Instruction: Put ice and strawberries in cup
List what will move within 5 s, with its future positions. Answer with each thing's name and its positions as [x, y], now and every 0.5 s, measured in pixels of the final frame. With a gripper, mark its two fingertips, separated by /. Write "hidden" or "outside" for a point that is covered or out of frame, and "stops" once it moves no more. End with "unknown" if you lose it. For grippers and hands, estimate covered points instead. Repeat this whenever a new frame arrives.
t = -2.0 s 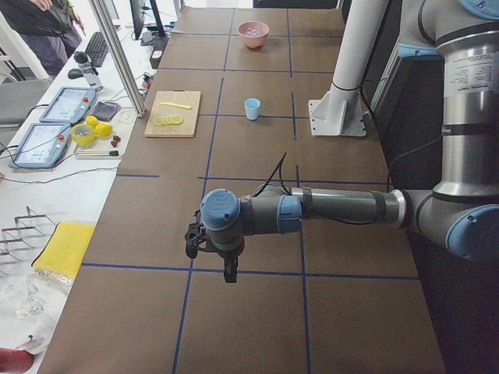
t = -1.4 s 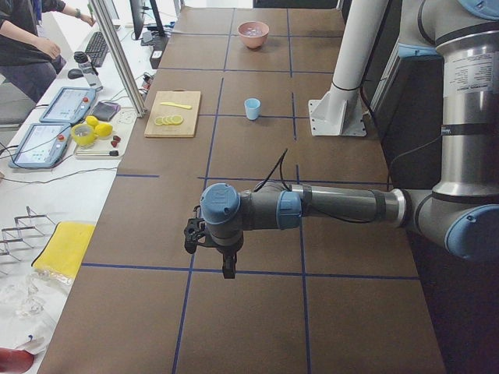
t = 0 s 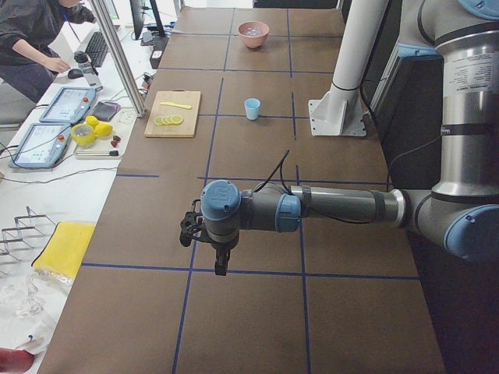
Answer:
clear ice cube: [250, 32] [250, 32] [250, 32] [250, 32] [250, 32] [250, 31] [247, 25] [245, 20] [244, 34] [245, 55] [253, 77]
robot's right gripper: [256, 7]/[254, 0] [252, 16]/[250, 9] [249, 27]/[248, 21] [251, 32]/[250, 27] [251, 34]/[250, 29] [251, 33]/[250, 31] [247, 24]/[247, 22] [245, 19]/[245, 18] [243, 36]/[243, 35] [245, 57]/[245, 56] [255, 78]/[255, 75]

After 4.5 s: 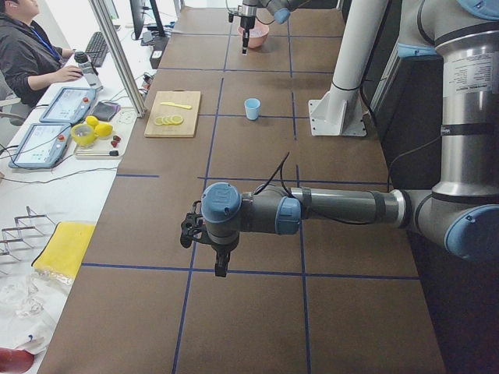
clear ice cube: [244, 53] [252, 75] [254, 88] [251, 95] [249, 102] hidden hidden hidden hidden hidden hidden
robot's right gripper: [245, 56]/[245, 54] [254, 77]/[255, 74] [254, 96]/[254, 92] [249, 102]/[250, 99] [249, 103]/[251, 95] [252, 95]/[252, 84] [251, 74]/[248, 64] [247, 48]/[241, 39] [254, 28]/[246, 21] [257, 21]/[249, 16] [256, 24]/[250, 19]

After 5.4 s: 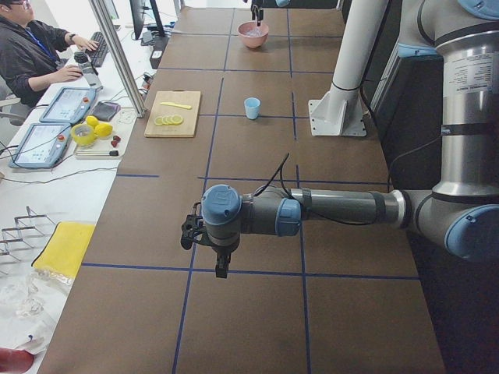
clear ice cube: [259, 32] [259, 32] [259, 32] [259, 32] [259, 32] [256, 29] [251, 24] [246, 19] [246, 37] [248, 62] [250, 87]
robot's right gripper: [259, 28]/[254, 22] [260, 30]/[256, 25] [260, 33]/[256, 27] [261, 34]/[256, 28] [260, 33]/[258, 31] [259, 30]/[257, 28] [255, 23]/[254, 21] [247, 19]/[246, 17] [244, 42]/[243, 40] [249, 74]/[249, 72] [251, 92]/[252, 90]

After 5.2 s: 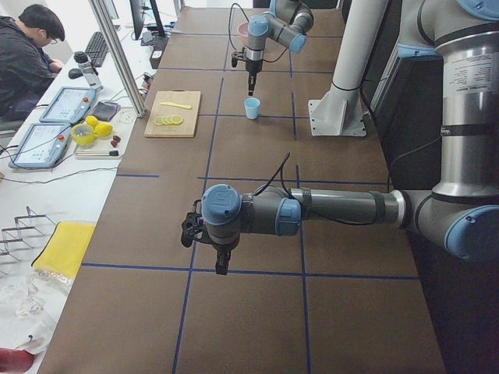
robot's right gripper: [251, 96]/[251, 94] [251, 101]/[252, 96] [251, 97]/[252, 87] [254, 74]/[252, 65] [254, 49]/[250, 41] [259, 30]/[253, 24] [261, 23]/[254, 17] [261, 28]/[254, 21] [263, 33]/[256, 26] [261, 36]/[255, 29] [259, 35]/[256, 33]

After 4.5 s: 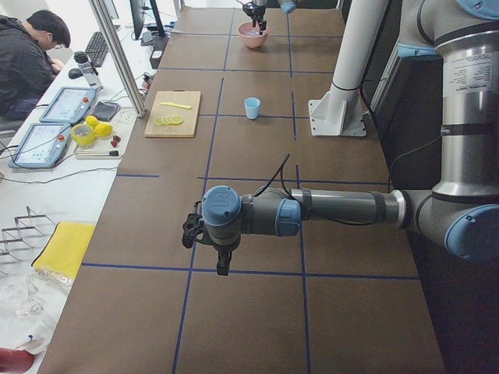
clear ice cube: [257, 34] [257, 34] [256, 28] [254, 21] [253, 17] [250, 36] [246, 54] [245, 71] [250, 88] [252, 96] hidden
robot's right gripper: [261, 36]/[255, 29] [259, 35]/[256, 32] [258, 33]/[256, 31] [256, 23]/[254, 21] [253, 17]/[253, 16] [245, 31]/[245, 29] [242, 56]/[242, 55] [246, 74]/[246, 71] [249, 92]/[250, 89] [253, 96]/[253, 92] [252, 97]/[253, 87]

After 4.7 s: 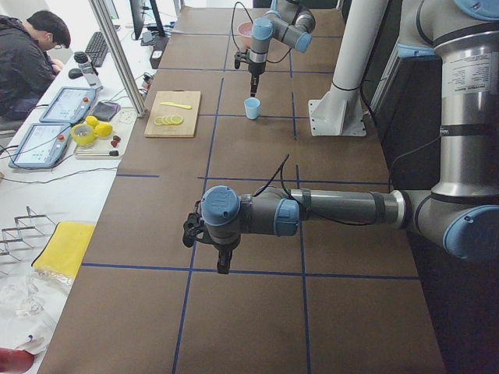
robot's left gripper: [226, 267]/[231, 238] [224, 264]/[230, 236] [219, 262]/[226, 234] [215, 255]/[225, 229] [214, 245]/[226, 222] [214, 235]/[224, 212] [231, 231]/[239, 210] [243, 228]/[249, 208] [244, 230]/[250, 210] [240, 228]/[246, 209] [240, 231]/[246, 212]
robot's right gripper: [253, 97]/[254, 91] [247, 92]/[248, 81] [235, 63]/[234, 53] [230, 29]/[227, 21] [246, 2]/outside outside stops

